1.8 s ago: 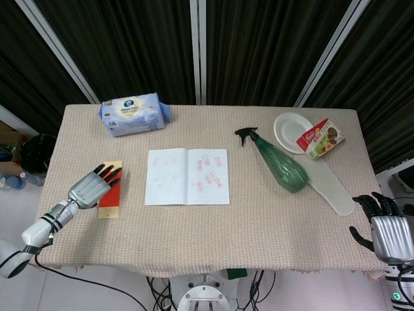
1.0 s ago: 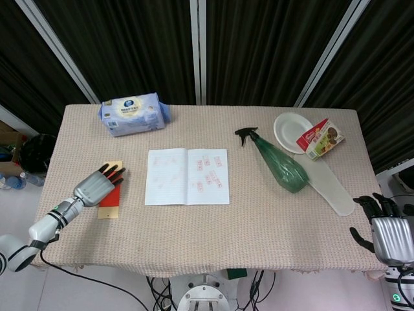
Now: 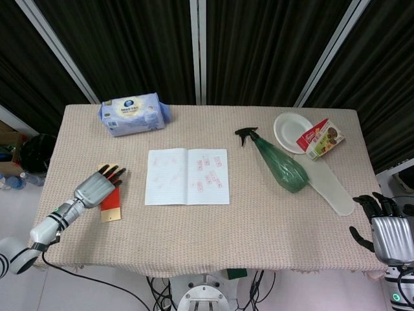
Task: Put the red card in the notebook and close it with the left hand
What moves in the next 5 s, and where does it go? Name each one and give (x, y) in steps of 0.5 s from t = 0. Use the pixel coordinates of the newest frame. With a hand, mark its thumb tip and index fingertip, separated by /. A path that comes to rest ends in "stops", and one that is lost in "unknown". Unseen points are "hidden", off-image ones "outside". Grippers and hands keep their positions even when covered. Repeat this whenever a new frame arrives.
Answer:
red card with tan ends: (109, 193) (111, 192) (136, 185) (176, 178) (197, 177) (201, 178) stops
left robot hand: (110, 195)/(122, 181) (111, 193)/(122, 180) (137, 185)/(148, 172) (178, 178)/(189, 167) (199, 177)/(210, 166) (202, 176)/(214, 165) (201, 174)/(212, 161) (198, 166)/(208, 151) (191, 164)/(199, 149) (185, 166)/(189, 155) (186, 168)/(189, 157)
right robot hand: (351, 227)/(353, 199) (350, 227)/(352, 198) (352, 228)/(354, 199) (356, 227)/(359, 198) stops

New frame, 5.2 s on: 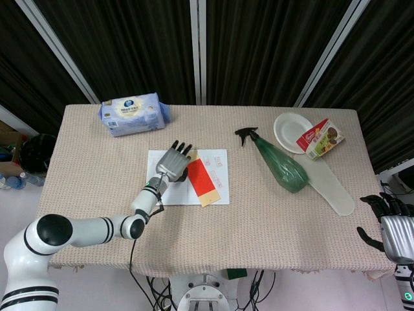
red card with tan ends: (201, 178) (205, 183) (205, 183) (205, 183) (205, 182) (204, 177) (200, 174) (199, 174) (197, 173) (193, 172) (192, 172)
left robot hand: (187, 168)/(190, 157) (200, 172)/(204, 161) (208, 185)/(215, 170) (220, 217)/(232, 188) (214, 212)/(230, 183) (206, 208)/(222, 179) (196, 207)/(215, 183) (199, 206)/(213, 190) (195, 205)/(207, 189) (189, 205)/(201, 189) (180, 192)/(194, 174)

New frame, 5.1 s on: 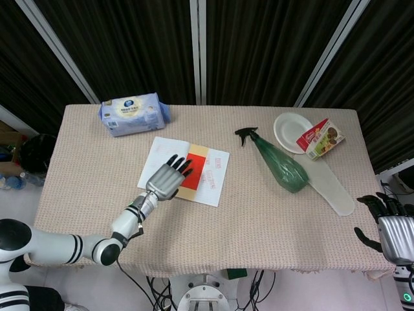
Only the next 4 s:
red card with tan ends: (192, 172) (192, 172) (193, 172) (195, 168) (200, 164) (209, 160) (214, 158) hidden hidden
notebook with yellow and cream cover: (184, 171) (184, 171) (185, 170) (188, 166) (193, 161) (203, 157) (214, 156) (224, 159) (224, 159)
left robot hand: (179, 189)/(192, 170) (166, 195)/(181, 171) (163, 193)/(177, 168) (164, 185)/(177, 158) (171, 178)/(184, 151) (189, 176)/(204, 154) (207, 175)/(224, 157) (217, 174)/(237, 159) (146, 176)/(152, 145)

